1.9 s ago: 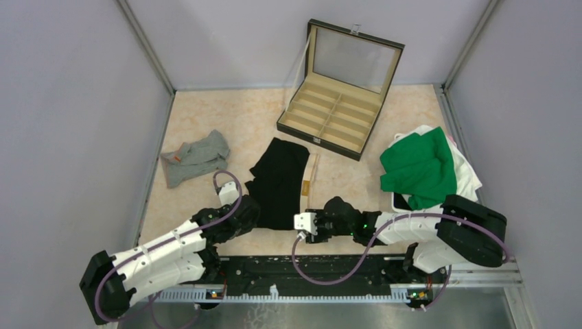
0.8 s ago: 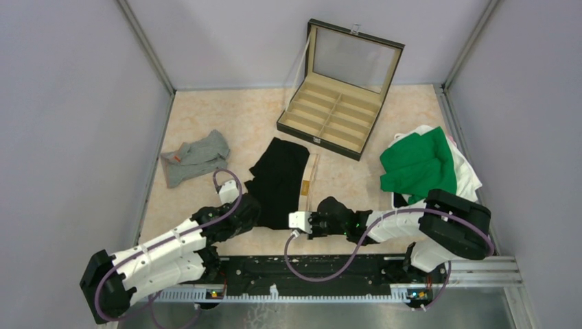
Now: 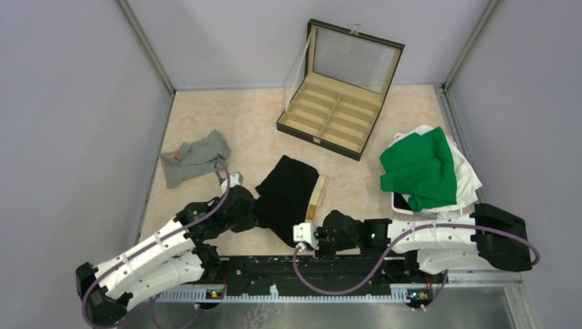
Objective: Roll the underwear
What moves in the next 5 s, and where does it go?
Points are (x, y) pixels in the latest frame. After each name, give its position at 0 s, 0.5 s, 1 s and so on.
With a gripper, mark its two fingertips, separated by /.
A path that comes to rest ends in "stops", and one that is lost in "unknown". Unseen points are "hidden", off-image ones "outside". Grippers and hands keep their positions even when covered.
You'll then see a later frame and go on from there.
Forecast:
robot's left gripper: (256, 221)/(256, 221) (249, 219)/(249, 219) (260, 187)/(260, 187) (274, 169)/(274, 169) (278, 166)/(278, 166) (275, 165)/(275, 165) (278, 169)/(278, 169) (282, 166)/(282, 166) (285, 163)/(287, 163) (277, 157)/(285, 157) (277, 179)/(277, 179)
robot's right gripper: (307, 247)/(307, 247) (303, 257)/(303, 257) (308, 215)/(308, 215) (317, 207)/(317, 207) (319, 203)/(319, 203) (319, 201)/(319, 201) (320, 202)/(320, 202) (324, 202)/(324, 202) (324, 203)/(324, 203) (327, 198)/(333, 194) (318, 203)/(318, 203)

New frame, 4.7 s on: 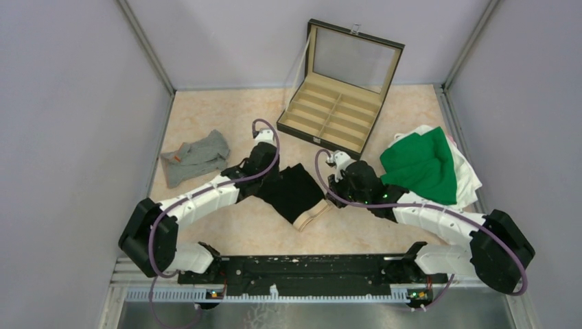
robot's left gripper: (275, 168)/(278, 168) (277, 181)/(277, 181) (275, 184)/(275, 184) (273, 185)/(273, 185) (266, 192)/(266, 192) (265, 191)/(265, 191) (265, 185)/(265, 185) (265, 185)/(265, 185) (266, 185)/(266, 185) (287, 203)/(287, 203) (298, 216)/(298, 216)
robot's right gripper: (326, 196)/(327, 195) (321, 204)/(321, 204) (323, 205)/(324, 205) (299, 216)/(299, 215) (299, 223)/(299, 223) (299, 229)/(299, 229) (299, 209)/(299, 209) (304, 213)/(304, 213) (304, 218)/(304, 218) stops

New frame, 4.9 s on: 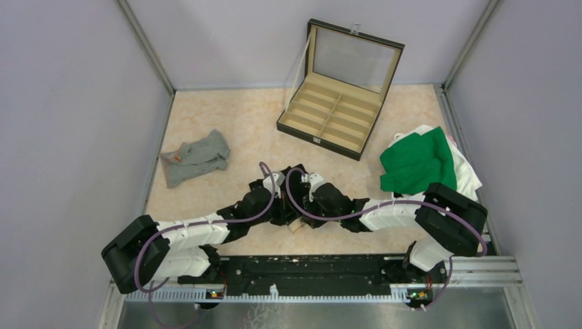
robot's left gripper: (298, 214)/(298, 214) (295, 221)/(295, 221) (293, 222)/(293, 222) (292, 225)/(292, 225) (290, 228)/(290, 228) (287, 211)/(287, 211) (284, 210)/(284, 210) stops
robot's right gripper: (302, 219)/(302, 219) (302, 219)/(302, 219) (302, 220)/(302, 220) (302, 220)/(302, 220) (302, 220)/(302, 220) (302, 216)/(302, 216) (298, 175)/(303, 172) (285, 168)/(292, 164) (285, 167)/(291, 164) (288, 169)/(291, 168) (293, 166)/(293, 166)

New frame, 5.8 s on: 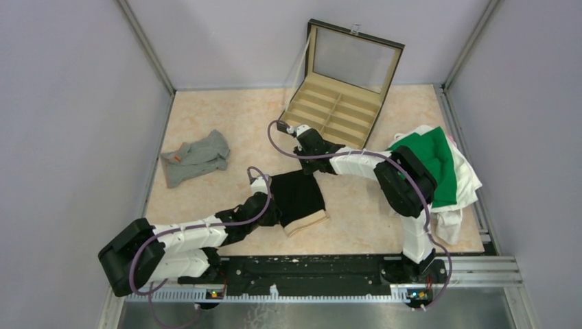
robot's left gripper: (281, 213)/(281, 213) (277, 211)/(277, 211) (276, 193)/(283, 194) (292, 163)/(302, 163) (299, 169)/(309, 170) (300, 171)/(311, 173) (309, 174)/(321, 176) (300, 175)/(317, 178) (302, 177)/(319, 179) (307, 179)/(322, 181) (311, 178)/(324, 180)
robot's right gripper: (304, 168)/(306, 166) (315, 167)/(326, 162) (329, 194)/(342, 192) (322, 213)/(335, 213) (318, 219)/(327, 219) (319, 220)/(323, 220) (321, 219)/(321, 219) (319, 220)/(319, 220) stops

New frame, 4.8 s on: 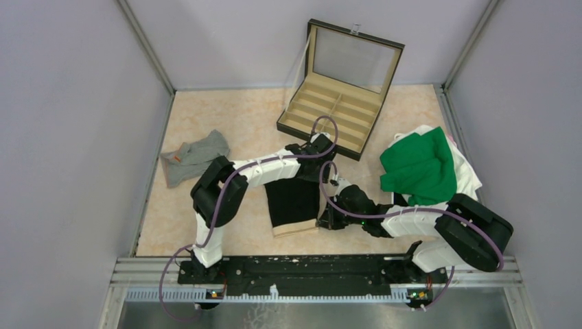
black underwear with beige waistband: (293, 203) (293, 203) (293, 203) (293, 203) (293, 203) (297, 198) (297, 197) (295, 197) (292, 198) (286, 200) (281, 202)
robot's left gripper: (309, 177)/(324, 179) (311, 178)/(323, 180) (311, 180)/(321, 183) (311, 181)/(318, 183) (313, 181)/(313, 181) (312, 170)/(312, 170) (299, 168)/(299, 168) (292, 166)/(292, 166) (283, 171)/(283, 171) (274, 177)/(274, 177) (268, 180)/(268, 180)
robot's right gripper: (317, 223)/(317, 223) (317, 223)/(317, 223) (317, 223)/(317, 223) (317, 223)/(317, 223) (317, 223)/(317, 223) (325, 210)/(325, 210) (330, 204)/(330, 204) (323, 201)/(323, 201) (320, 204)/(320, 204) (314, 208)/(314, 208) (308, 212)/(309, 211)

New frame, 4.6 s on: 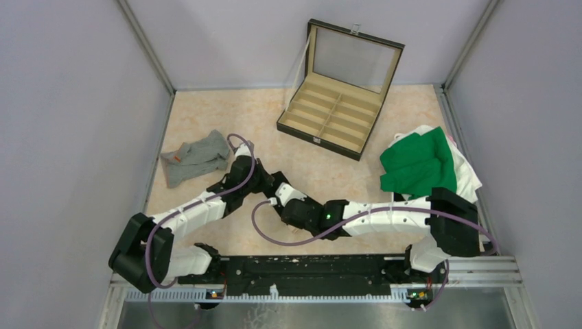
black underwear with beige waistband: (285, 201) (279, 202) (275, 202) (273, 202) (270, 201) (267, 200) (266, 199) (265, 198) (263, 198) (262, 198) (259, 197)
robot's left gripper: (272, 178)/(272, 178) (267, 181)/(267, 181) (262, 182)/(262, 182) (259, 181)/(259, 181) (255, 182)/(255, 182) (254, 188)/(254, 188) (254, 187)/(254, 187) (254, 186)/(254, 186) (254, 186)/(254, 186) (251, 185)/(251, 185) (244, 177)/(244, 177)
robot's right gripper: (313, 208)/(313, 208) (307, 212)/(307, 212) (301, 214)/(301, 214) (299, 212)/(299, 212) (296, 209)/(296, 209) (293, 207)/(293, 207) (287, 209)/(287, 209) (280, 213)/(280, 213) (275, 218)/(275, 218) stops

